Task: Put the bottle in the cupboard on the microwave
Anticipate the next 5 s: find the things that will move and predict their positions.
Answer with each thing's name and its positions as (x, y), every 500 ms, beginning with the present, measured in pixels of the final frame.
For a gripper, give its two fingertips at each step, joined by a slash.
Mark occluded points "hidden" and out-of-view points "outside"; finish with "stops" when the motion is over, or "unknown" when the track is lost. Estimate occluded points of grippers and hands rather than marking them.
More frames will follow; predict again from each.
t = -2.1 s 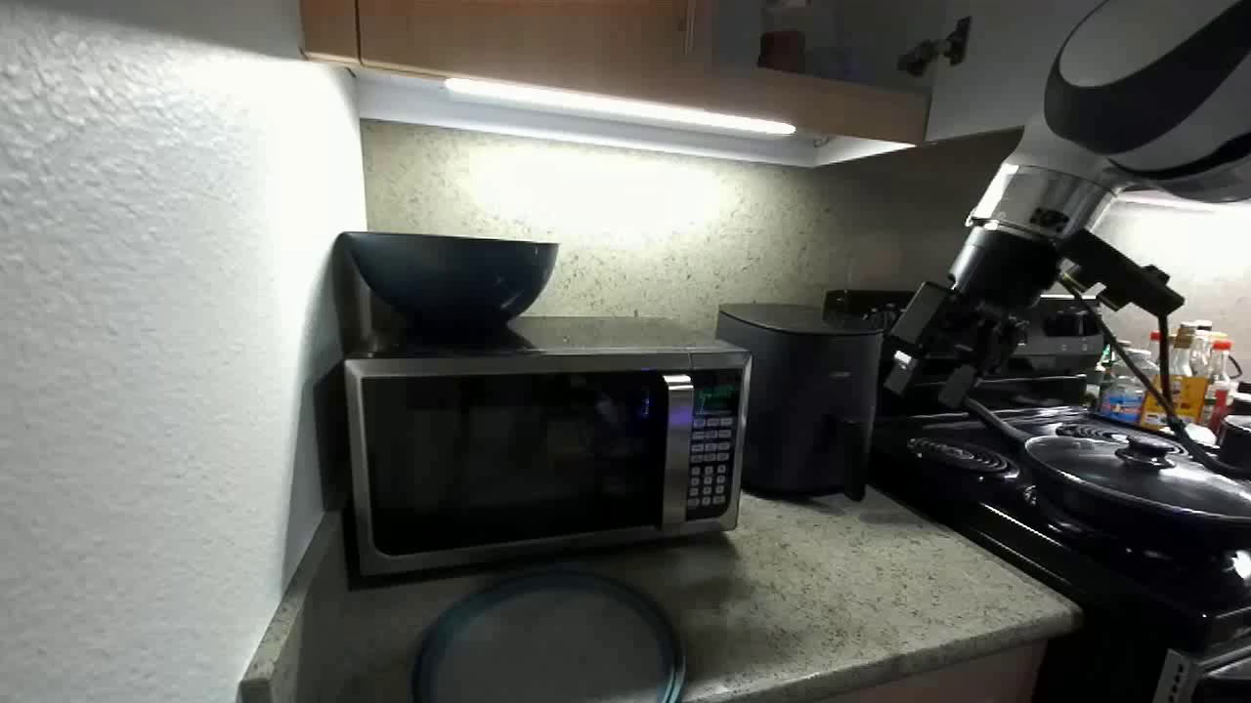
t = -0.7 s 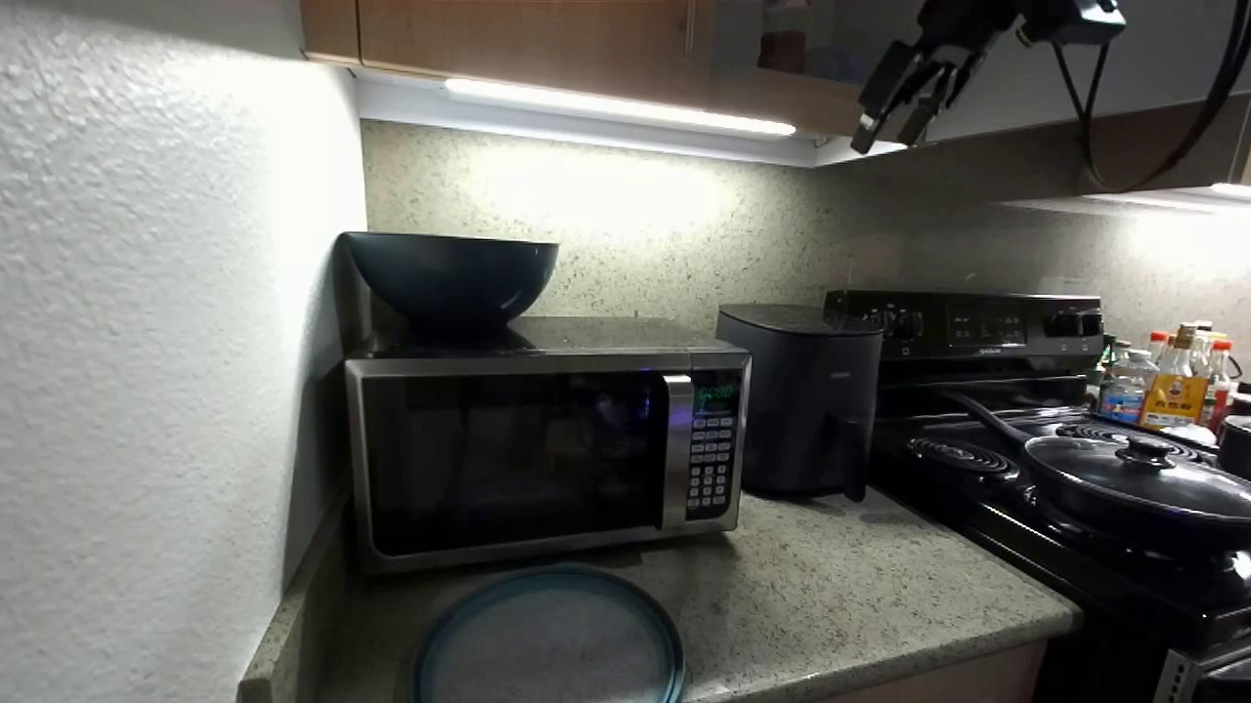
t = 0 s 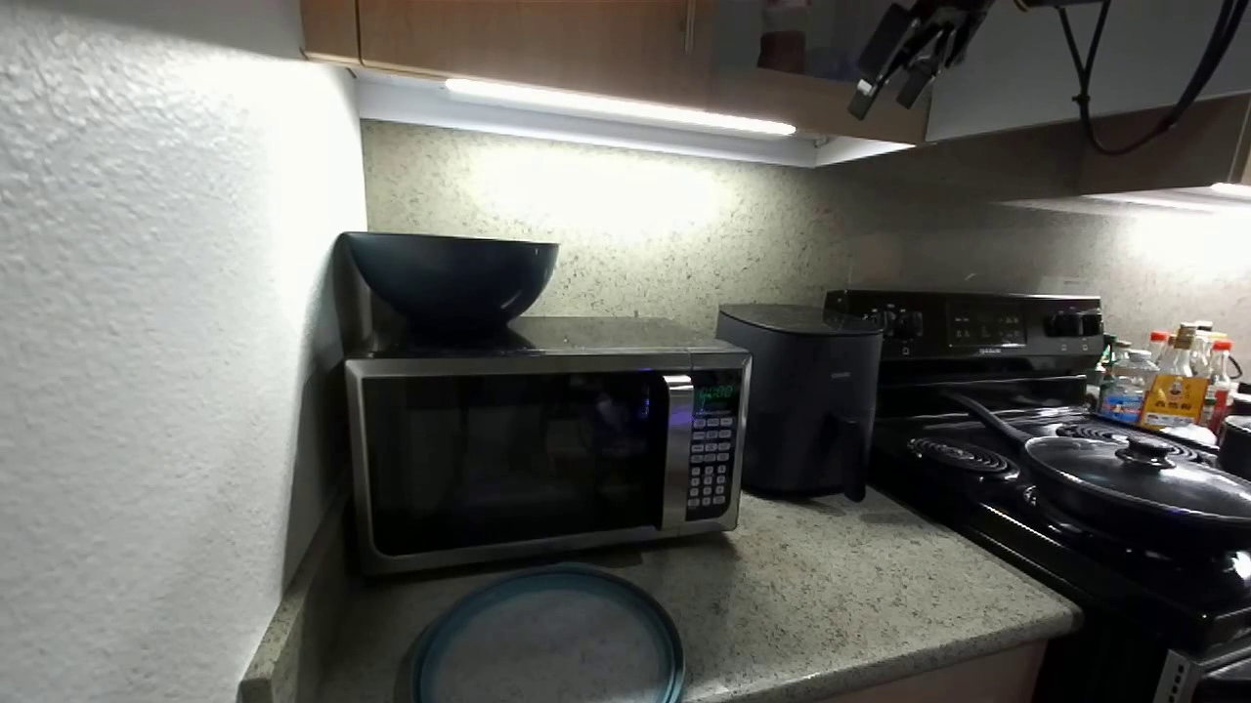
gripper: (903, 105)/(858, 115) outside/(830, 4) outside outside (851, 5)/(798, 7) (833, 17)/(782, 7) (833, 25)/(782, 14) (814, 20)/(767, 10) (807, 15)/(764, 6) (790, 6)/(765, 1) (793, 1)/outside

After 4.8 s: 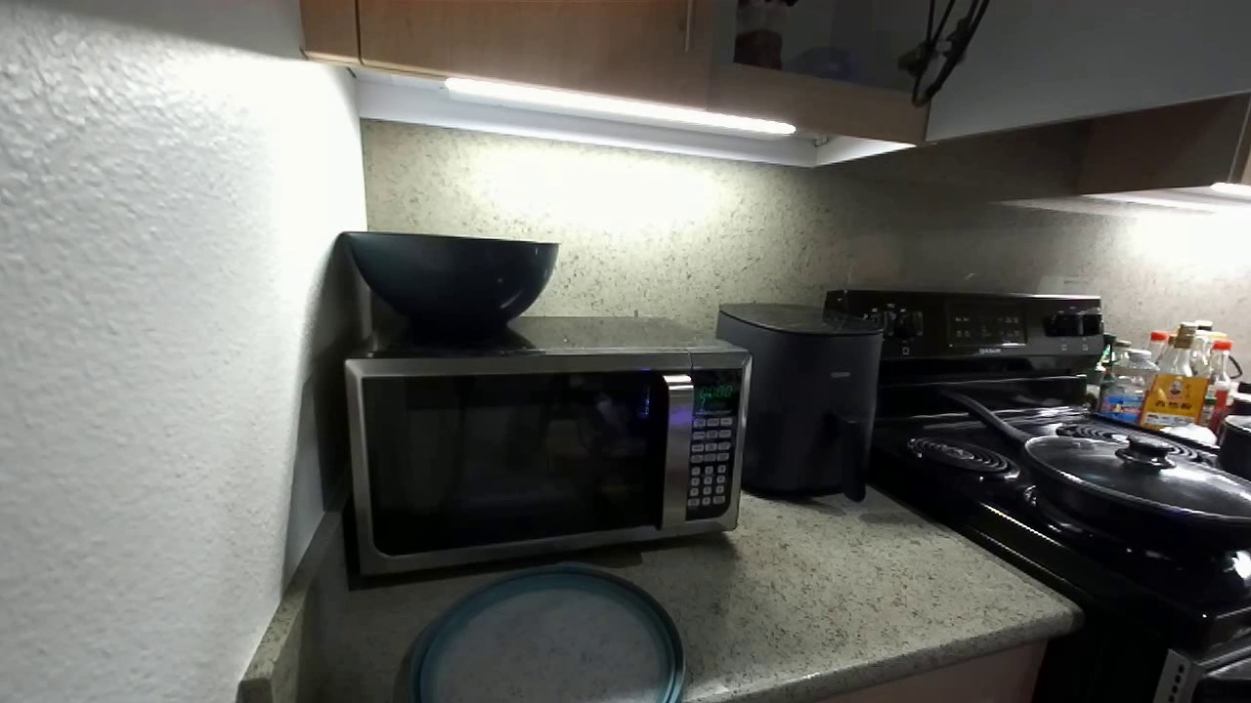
clear bottle with brown contents: (764, 4) (763, 4) (762, 4) (762, 4) (763, 4) (767, 4) (787, 5) (816, 6) (830, 8) (836, 12) (841, 17)
gripper: (788, 1)/outside outside (807, 20)/(764, 10) (796, 25)/(758, 11) (777, 24)/(746, 3) (762, 17)/(744, 4) (788, 15)/(767, 11) (835, 7)/(809, 2) (826, 5)/outside (822, 1)/outside (855, 8)/(822, 9)

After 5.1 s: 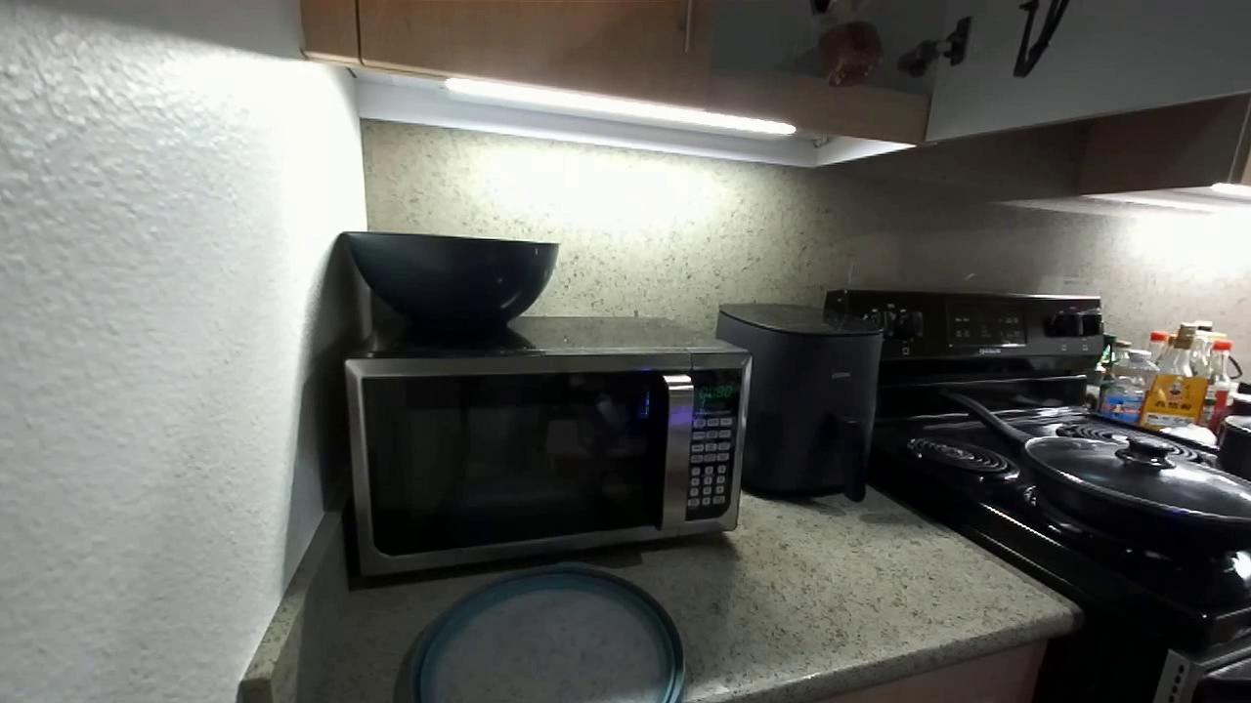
clear bottle with brown contents: (841, 18) (831, 33) (825, 61) (834, 76) (821, 96) (806, 118) (792, 140) (755, 157) (716, 175) (701, 218) (698, 250)
gripper: (855, 9)/(822, 9) (842, 23)/(810, 23) (838, 53)/(803, 54) (849, 69)/(812, 70) (835, 90)/(797, 92) (840, 147)/(798, 149) (816, 144)/(775, 143) (745, 159)/(709, 157) (713, 179)/(680, 179) (716, 225)/(682, 223) (712, 277)/(679, 272)

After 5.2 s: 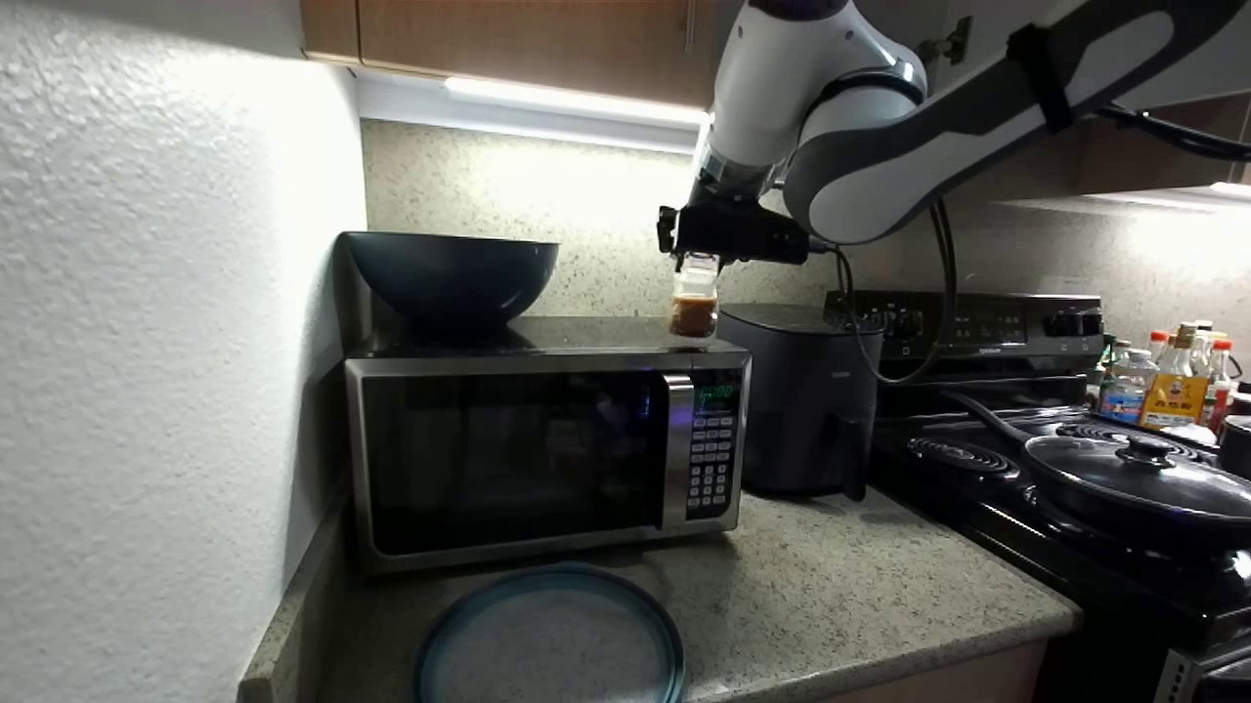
gripper: (714, 270)/(681, 266) (706, 260)/(673, 258) (703, 271)/(670, 270) (698, 269)/(661, 270) (709, 267)/(647, 267) (741, 272)/(673, 282) (806, 233)/(728, 254) (842, 224)/(760, 248) (878, 220)/(793, 236) (1007, 202)/(907, 207) (1045, 202)/(940, 204)

